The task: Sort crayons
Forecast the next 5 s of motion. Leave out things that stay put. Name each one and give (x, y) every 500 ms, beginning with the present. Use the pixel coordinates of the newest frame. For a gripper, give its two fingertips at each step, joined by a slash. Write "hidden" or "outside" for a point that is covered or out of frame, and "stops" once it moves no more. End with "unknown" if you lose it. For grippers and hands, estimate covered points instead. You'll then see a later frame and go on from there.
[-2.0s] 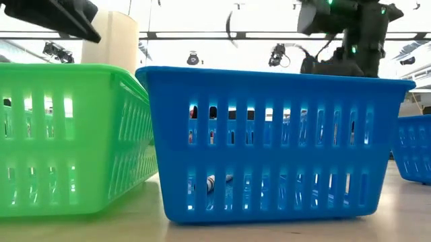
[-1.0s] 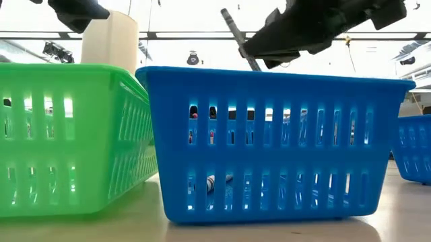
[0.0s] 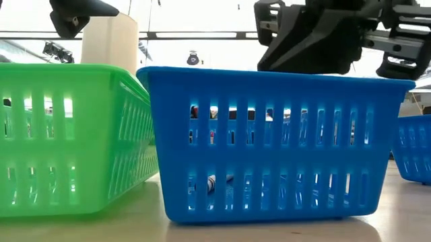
robot's left gripper: (118, 12)/outside outside outside outside (173, 29)/(173, 21) (182, 39)/(183, 36) stops
robot's right gripper: (271, 72)/(260, 69) (253, 90)/(242, 81) (245, 102)/(240, 99) (246, 118)/(245, 116) (264, 125)/(263, 123) (267, 133)/(267, 132) (304, 140)/(300, 140) (296, 132)/(285, 131) (297, 141)/(285, 140) (295, 149)/(283, 148) (299, 157)/(287, 155)

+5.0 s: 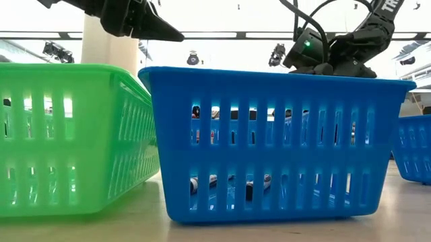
wrapped crayon: hidden hidden hidden hidden hidden (256, 59) (244, 136) (240, 182) stops
robot's left gripper: (183, 37)/(182, 38) (183, 35)/(183, 35) (183, 35)/(183, 35) (183, 35)/(183, 35) (184, 44)/(186, 40) (184, 48)/(188, 41) (163, 51)/(161, 42) (150, 42)/(147, 31) (160, 49)/(158, 42) (166, 53)/(164, 52) (167, 53)/(163, 54)
robot's right gripper: (299, 157)/(287, 155) (302, 170)/(291, 169) (296, 168)/(292, 167) (280, 145)/(276, 145) (265, 73)/(259, 76) (248, 50)/(240, 52) (238, 104)/(229, 105) (240, 107)/(220, 108) (269, 93)/(261, 94) (324, 121)/(321, 120) (378, 139)/(373, 137)

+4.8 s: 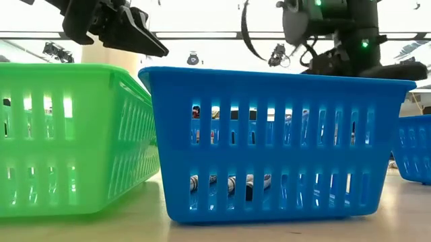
wrapped crayon: (395, 165) (395, 165) (395, 165) hidden hidden hidden hidden hidden hidden (214, 39) (205, 34)
robot's left gripper: (167, 53)/(163, 53) (167, 53)/(163, 54) (164, 59)/(157, 60) (155, 68)/(145, 70) (155, 70)/(145, 71) (155, 70)/(145, 72) (152, 70)/(142, 71) (148, 67)/(137, 68) (116, 41)/(94, 35) (113, 32)/(91, 23) (110, 35)/(87, 25)
robot's right gripper: (367, 141)/(361, 139) (391, 135)/(391, 134) (403, 160)/(413, 158) (383, 166)/(393, 165) (387, 151)/(394, 151) outside outside (383, 126)/(383, 126) (283, 67)/(282, 71) (236, 60)/(234, 64) (208, 37)/(205, 39)

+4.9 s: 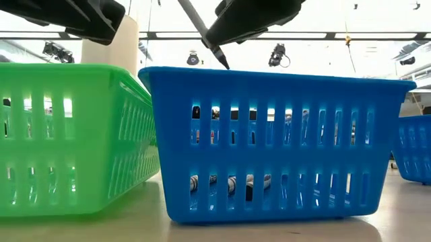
wrapped crayon: (203, 30) (213, 53) (211, 157) (210, 184) stops
wrapped crayon: hidden hidden hidden hidden hidden hidden hidden (241, 63) (240, 131) (244, 180) (248, 182)
robot's left gripper: (110, 34)/(87, 24) (113, 39)/(91, 31) (113, 41)/(92, 33) (112, 43)/(91, 36) (112, 44)/(91, 36) (111, 45)/(91, 37) stops
robot's right gripper: (211, 39)/(208, 42) (218, 72)/(214, 73) (256, 104)/(242, 102) (296, 116)/(284, 114) (315, 157)/(305, 154) (317, 169)/(312, 168) (280, 131)/(278, 131) (250, 70)/(245, 72) (234, 65)/(228, 67) (251, 67)/(239, 70) (309, 106)/(296, 105)

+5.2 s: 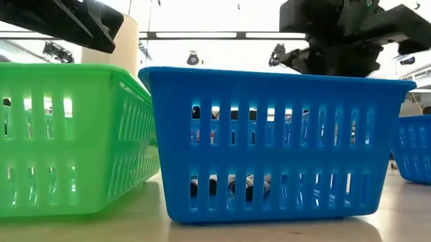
wrapped crayon: hidden hidden hidden hidden hidden (234, 43) (236, 99) (228, 168) (226, 182) stops
robot's right gripper: (321, 115)/(308, 115) (332, 155)/(320, 154) (334, 172)/(322, 169) (329, 171)/(325, 170) (288, 120)/(285, 120) (232, 29)/(228, 33) (242, 89)/(234, 94) (270, 83)/(260, 86) (337, 119)/(327, 118) (390, 135)/(381, 134) outside

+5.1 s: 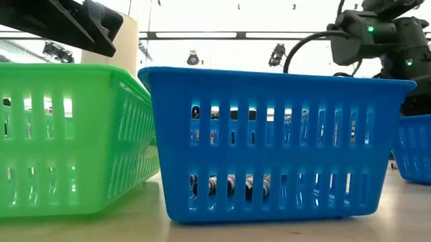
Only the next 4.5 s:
blue plastic basket: (415, 149) (415, 149) (418, 148) (421, 147) stops
robot's left gripper: (111, 51)/(92, 45) (111, 51)/(91, 45) (112, 51)/(92, 45) (112, 51)/(92, 45) (112, 51)/(92, 45) (112, 51)/(92, 45) (112, 51)/(92, 44) (112, 51)/(92, 44) (112, 51)/(92, 44) (116, 45)/(97, 37)
robot's right gripper: outside outside (427, 158)/(430, 155) outside outside (404, 144)/(404, 144) (404, 145)/(403, 143) (428, 163)/(424, 159) outside (415, 159)/(414, 159)

